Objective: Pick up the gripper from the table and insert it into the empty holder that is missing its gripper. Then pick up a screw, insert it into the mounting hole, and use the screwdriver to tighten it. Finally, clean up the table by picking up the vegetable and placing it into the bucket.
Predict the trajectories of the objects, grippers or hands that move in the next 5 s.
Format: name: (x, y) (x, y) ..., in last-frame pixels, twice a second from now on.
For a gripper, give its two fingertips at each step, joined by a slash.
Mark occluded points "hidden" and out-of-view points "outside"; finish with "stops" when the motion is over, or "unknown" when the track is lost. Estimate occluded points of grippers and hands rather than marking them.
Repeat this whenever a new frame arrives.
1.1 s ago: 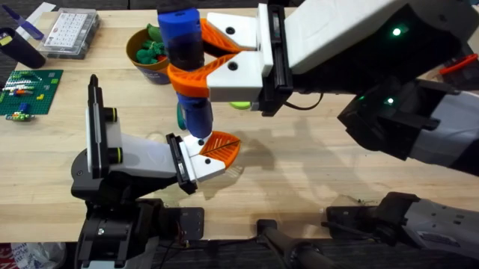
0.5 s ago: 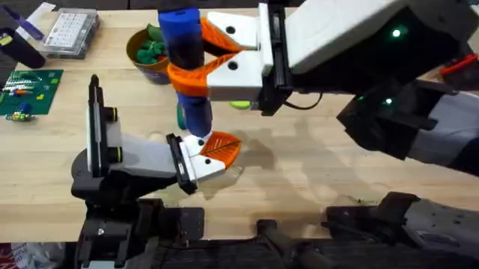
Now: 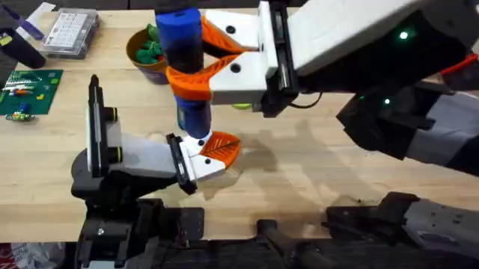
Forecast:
blue electric screwdriver: (186, 69) (186, 72) (186, 74) (185, 74) (185, 75) (175, 62) (177, 56) (190, 61) hidden hidden (262, 64)
right gripper: (177, 35)/(167, 70) (178, 37)/(167, 74) (178, 39)/(167, 76) (177, 40)/(167, 77) (176, 41)/(166, 77) (161, 19)/(150, 57) (158, 16)/(153, 54) (182, 34)/(185, 67) (246, 42)/(246, 61) (257, 40)/(260, 61) (261, 47)/(266, 66)

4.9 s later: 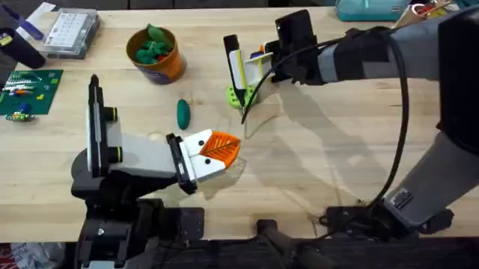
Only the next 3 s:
blue electric screwdriver: (262, 64) (261, 64) (261, 64) (261, 64) hidden hidden (329, 74)
left gripper: (239, 140)/(240, 142) (239, 140)/(240, 142) (239, 140)/(240, 142) (238, 137)/(240, 140) (230, 124)/(234, 130) (212, 105)/(224, 114) (200, 95)/(216, 105)
right gripper: (261, 47)/(266, 66) (260, 48)/(266, 66) (260, 48)/(266, 66) (264, 47)/(269, 66) (289, 40)/(289, 60) (327, 41)/(319, 62) (350, 54)/(338, 75)

